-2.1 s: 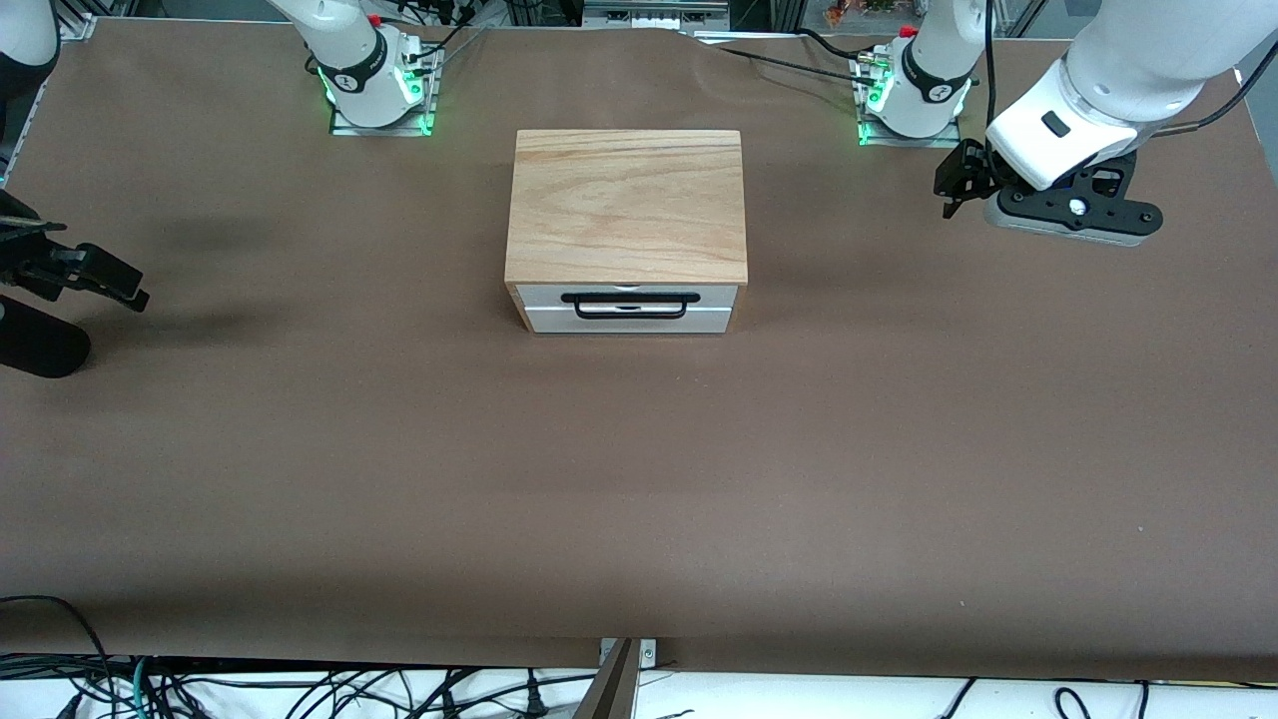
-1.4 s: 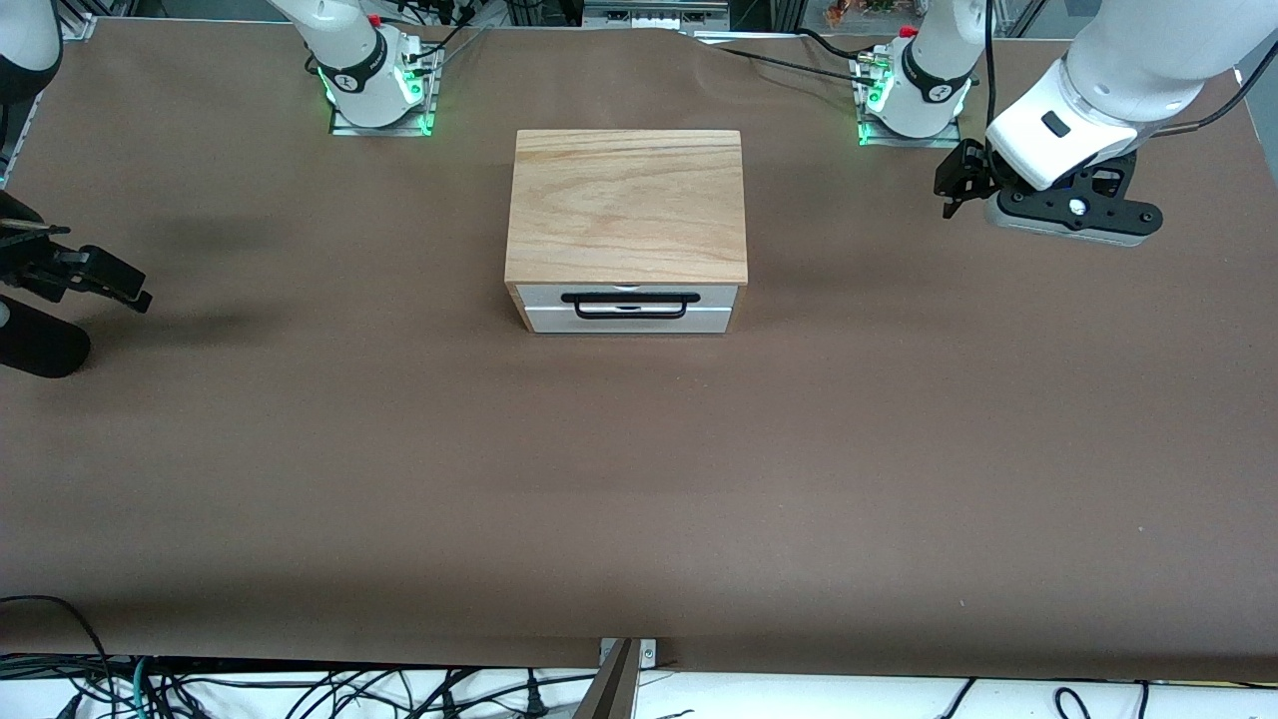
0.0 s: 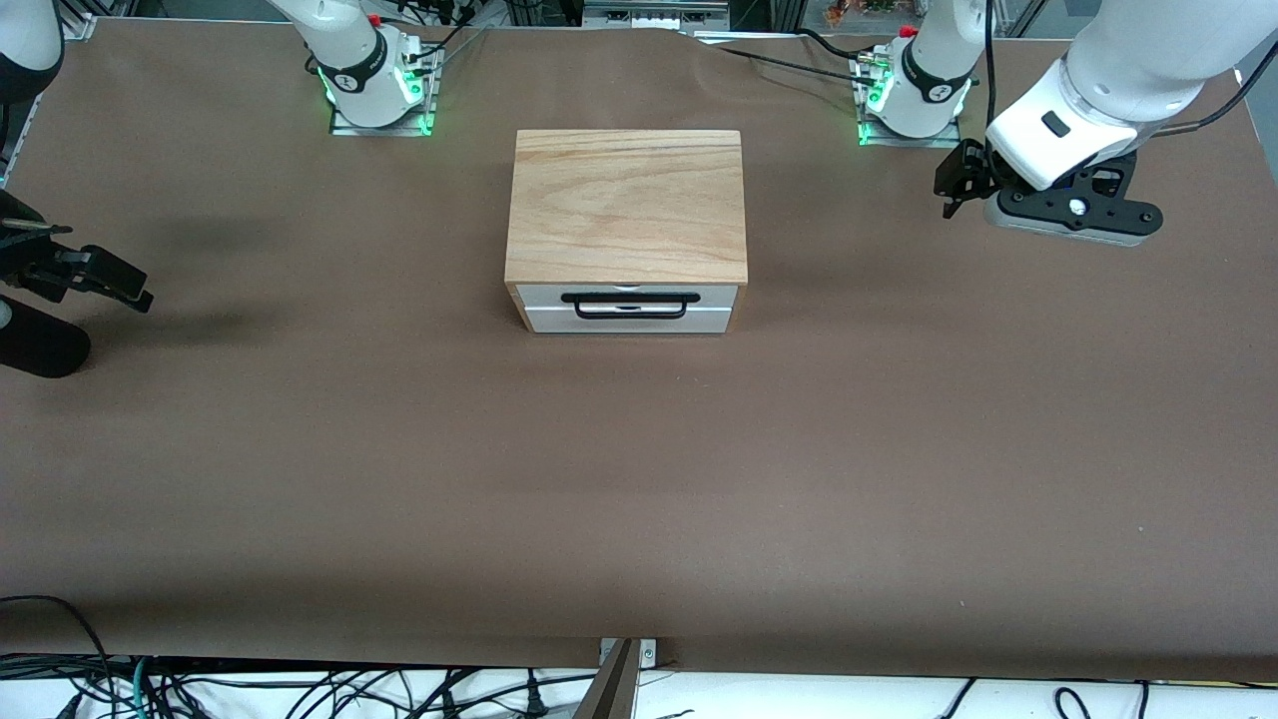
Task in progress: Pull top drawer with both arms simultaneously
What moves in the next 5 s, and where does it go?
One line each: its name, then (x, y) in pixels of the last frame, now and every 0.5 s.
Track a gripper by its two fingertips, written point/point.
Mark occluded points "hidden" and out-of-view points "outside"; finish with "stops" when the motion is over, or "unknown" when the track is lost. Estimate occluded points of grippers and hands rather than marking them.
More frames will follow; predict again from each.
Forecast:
robot's left gripper: (949, 210)/(1032, 223) (949, 210)/(1032, 223) (906, 205)/(981, 223) (777, 238)/(829, 259) (696, 296)/(720, 315) (677, 309)/(679, 332) (674, 307)/(673, 327) (659, 302)/(659, 311) stops
robot's right gripper: (65, 296)/(143, 305) (88, 304)/(164, 312) (225, 323)/(286, 323) (340, 346)/(375, 342) (434, 370)/(444, 357) (518, 357)/(521, 336) (556, 342)/(557, 319) (587, 326)/(586, 302) (596, 317)/(595, 299) stops

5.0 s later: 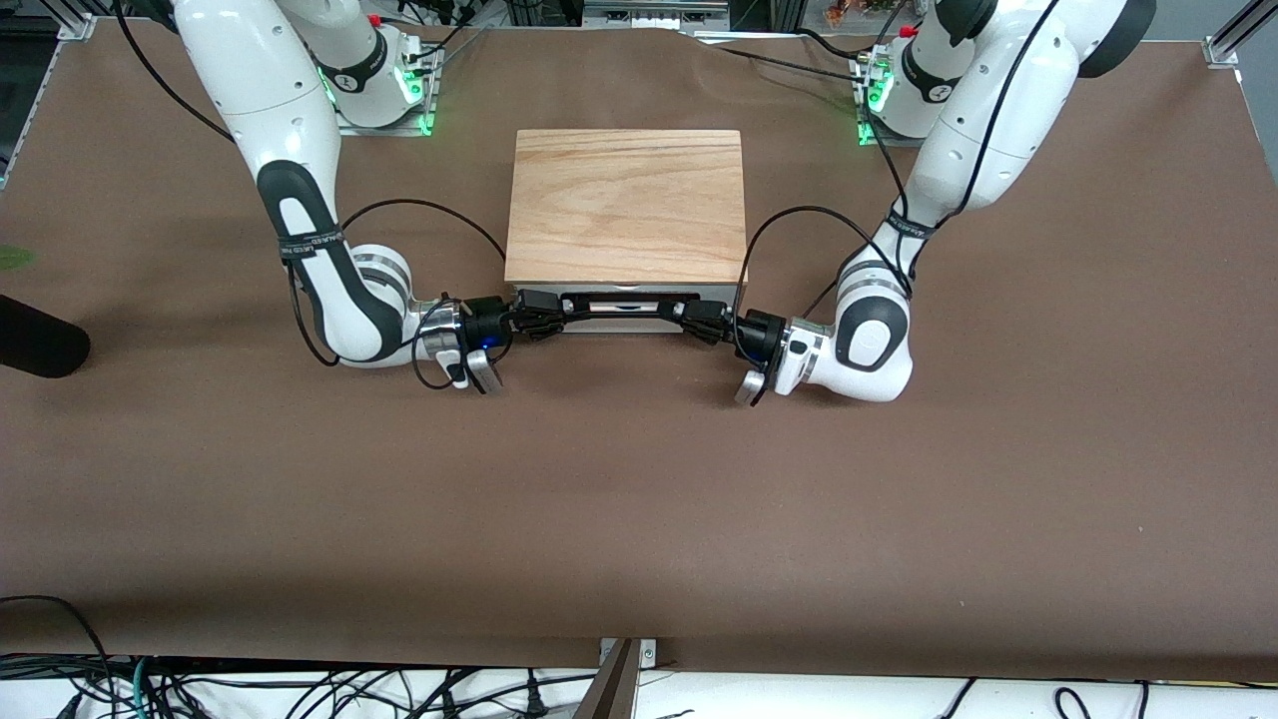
white-fronted wooden drawer with black handle: (627, 228) (627, 228) (625, 242) (625, 259) (623, 273) (623, 285) (623, 296) (623, 302) stops
robot's left gripper: (658, 306)/(658, 309) (658, 306)/(658, 310) (657, 322)/(657, 325) (656, 338)/(656, 341) (656, 351)/(657, 353) (657, 364)/(658, 367) (656, 376)/(657, 379) (655, 383)/(655, 386) (660, 377)/(659, 385) (670, 374)/(667, 389) (684, 382)/(681, 401)
robot's right gripper: (592, 309)/(591, 304) (592, 310)/(591, 305) (590, 326)/(589, 321) (589, 343)/(588, 338) (589, 356)/(588, 352) (589, 370)/(588, 366) (587, 382)/(586, 378) (585, 388)/(584, 384) (517, 455)/(513, 446) (505, 459)/(500, 442) (455, 474)/(460, 455)

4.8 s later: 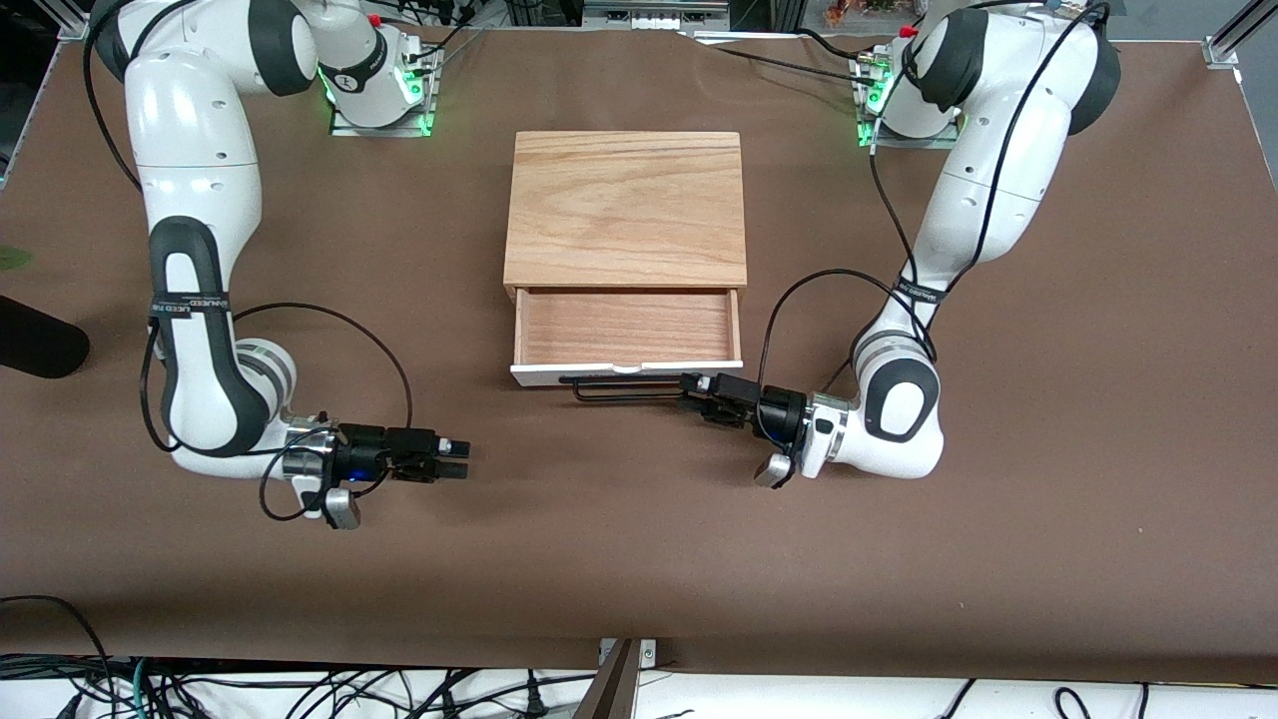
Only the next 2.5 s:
robot's left gripper: (680, 380)/(677, 397) (695, 383)/(695, 408) (739, 367)/(758, 401) (821, 321)/(871, 359) (911, 264)/(978, 302) (997, 242)/(1080, 251)
robot's right gripper: (469, 470)/(471, 450) (437, 481)/(449, 465) (432, 482)/(453, 472) (402, 481)/(439, 478) (256, 433)/(314, 424) (67, 381)/(146, 376)

